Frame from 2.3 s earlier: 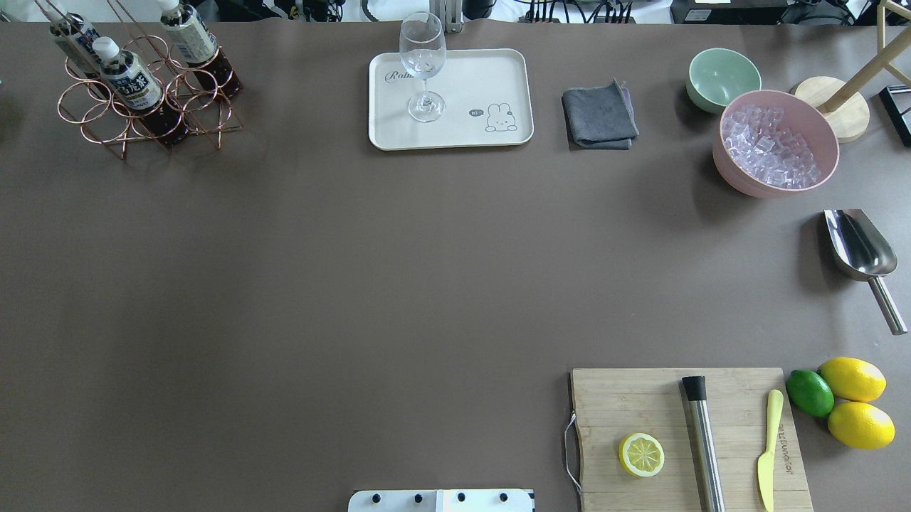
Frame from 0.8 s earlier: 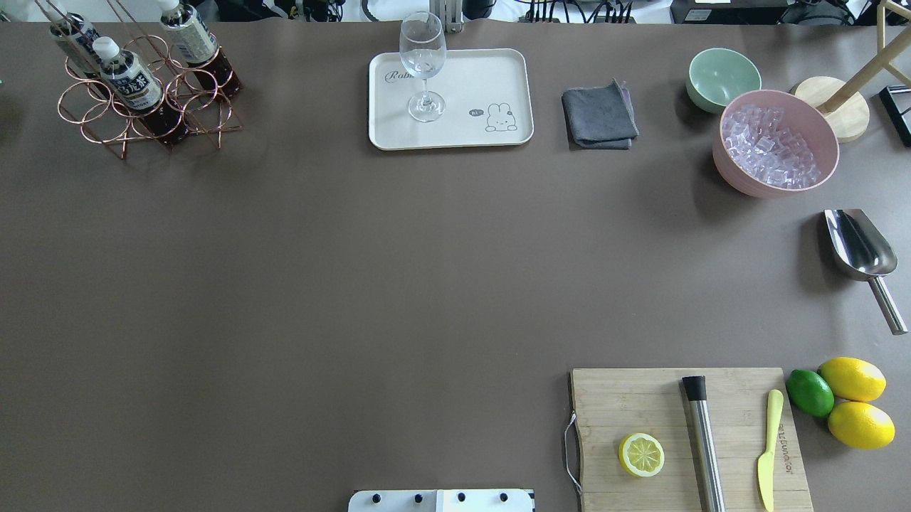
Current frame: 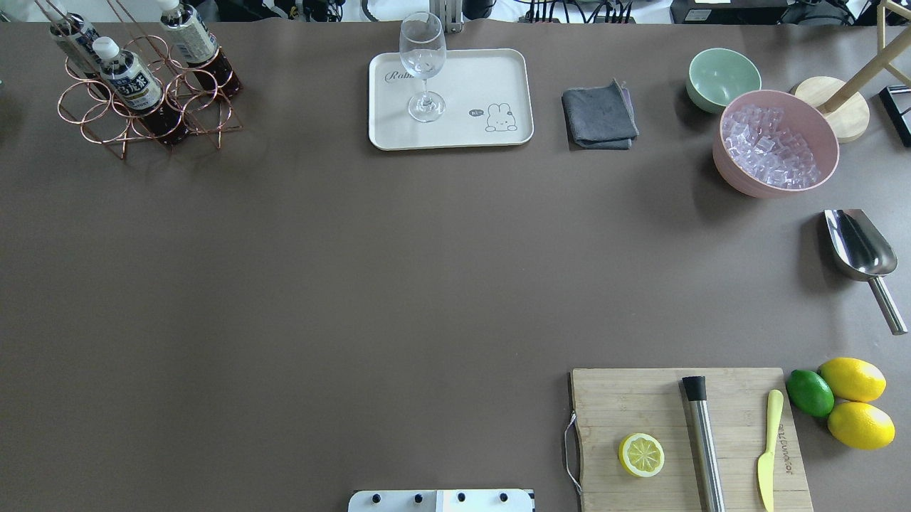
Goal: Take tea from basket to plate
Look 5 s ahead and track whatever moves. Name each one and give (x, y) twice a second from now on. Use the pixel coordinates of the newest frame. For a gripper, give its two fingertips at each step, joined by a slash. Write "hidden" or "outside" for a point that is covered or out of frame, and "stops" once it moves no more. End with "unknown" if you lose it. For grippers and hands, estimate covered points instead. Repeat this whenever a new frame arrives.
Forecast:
copper wire bottle basket: (144, 91) (144, 91) (136, 92) (129, 88) (124, 94) (111, 120) (149, 157) (339, 244) (403, 290) (421, 298) (437, 306)
white-capped tea bottle: (199, 50) (199, 50) (196, 51) (193, 44) (190, 48) (182, 70) (225, 114) (400, 198) (466, 250) (486, 258) (503, 266)
white-capped tea bottle: (141, 92) (141, 92) (135, 92) (128, 89) (123, 96) (107, 124) (146, 172) (338, 263) (406, 311) (424, 320) (440, 329)
white-capped tea bottle: (87, 54) (87, 54) (79, 55) (70, 49) (63, 53) (45, 74) (79, 115) (270, 211) (340, 254) (360, 260) (377, 266)
left gripper: outside outside outside outside outside outside (63, 41)/(57, 24) (286, 149)/(281, 132) (397, 214)/(395, 197) (427, 237)/(425, 221) (454, 257)/(451, 242)
right gripper: outside outside outside outside outside outside outside outside (833, 183)/(891, 210) (769, 182)/(829, 210) (712, 180)/(773, 209)

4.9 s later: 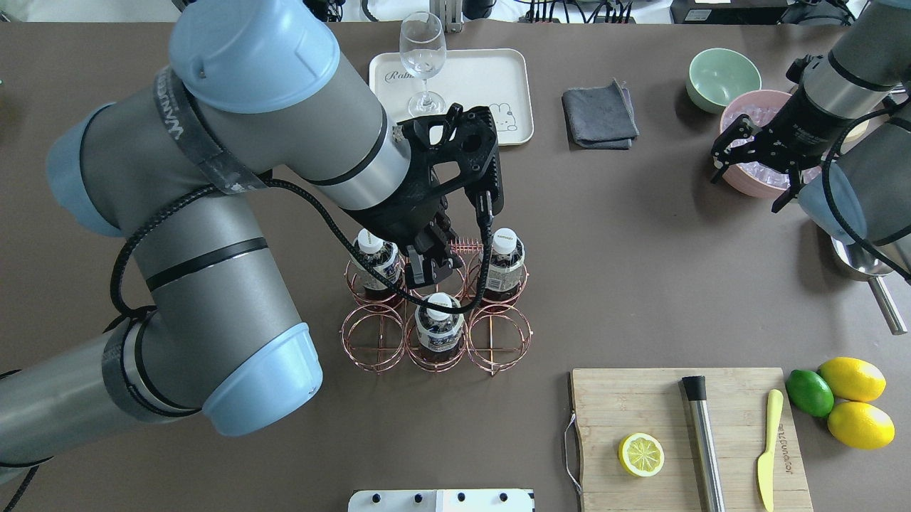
white-capped tea bottle: (503, 266) (505, 266) (501, 268) (501, 269) (503, 267) (501, 266) (504, 254) (517, 217) (559, 77) (571, 49) (571, 47)
right gripper: (713, 181)/(774, 209) (678, 178)/(739, 211) (551, 179)/(612, 219) (509, 182)/(570, 223) (480, 203)/(538, 240) (486, 234)/(515, 247) (491, 224)/(518, 236) (515, 167)/(542, 185) (572, 14)/(596, 36) (578, 1)/(604, 9) (575, 0)/(602, 7)

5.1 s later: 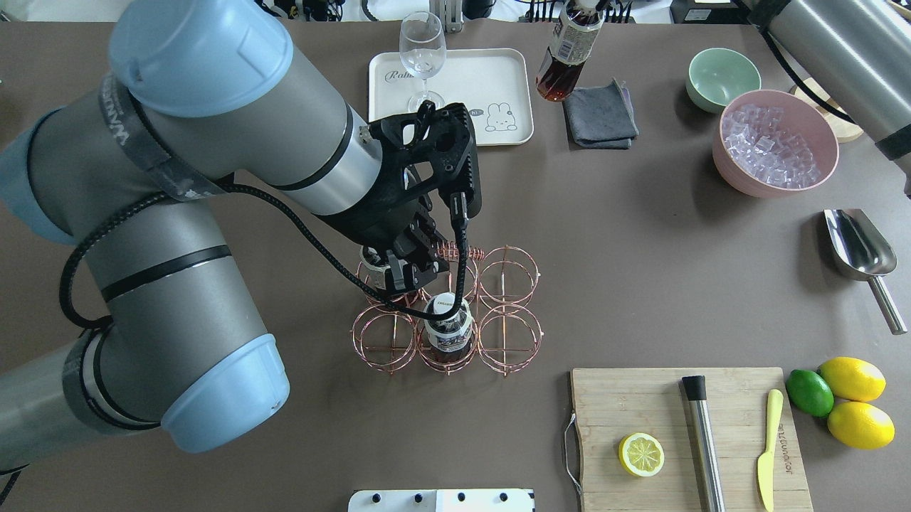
copper wire bottle basket: (447, 309) (454, 305) (419, 287) (377, 265) (289, 215) (201, 164) (130, 106) (111, 89) (108, 74) (105, 60) (114, 73)
white-capped tea bottle: (571, 47) (537, 51) (520, 56) (503, 61) (497, 64) (491, 67) stops
white-capped tea bottle: (448, 327) (454, 326) (419, 307) (378, 285) (287, 232) (196, 180) (117, 115) (98, 96) (96, 79) (95, 66) (102, 75)
white-capped tea bottle: (382, 269) (382, 269) (349, 257) (310, 241) (218, 184) (125, 127) (58, 58) (45, 40) (43, 26) (41, 16) (48, 24)
left gripper: (444, 262)/(441, 246) (433, 243)/(431, 227) (387, 213)/(384, 196) (334, 180)/(330, 163) (220, 121)/(215, 104) (106, 62)/(100, 46) outside outside outside outside outside
right gripper: (575, 0)/(602, 7) (538, 7)/(562, 20) (518, 16)/(542, 28) (500, 24)/(525, 34) (487, 20)/(522, 35) (475, 15)/(519, 36) (547, 53)/(601, 71) (722, 138)/(782, 163) (864, 183)/(887, 211) outside outside

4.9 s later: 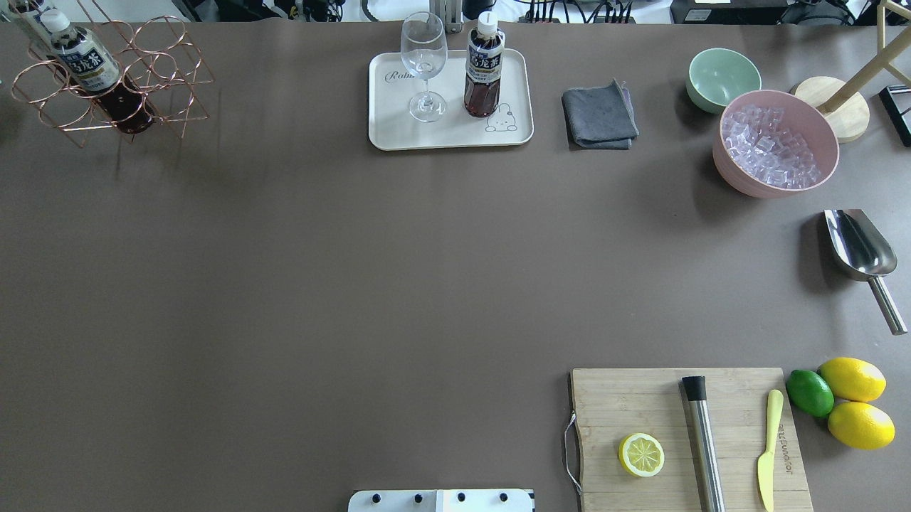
copper wire bottle basket: (111, 71) (134, 82) (137, 79) (140, 79) (144, 86) stops
white-capped tea bottle: (98, 74) (124, 85) (128, 83) (131, 86) (134, 96) stops
white-capped tea bottle: (44, 21) (75, 39) (80, 38) (84, 41) (89, 51) stops

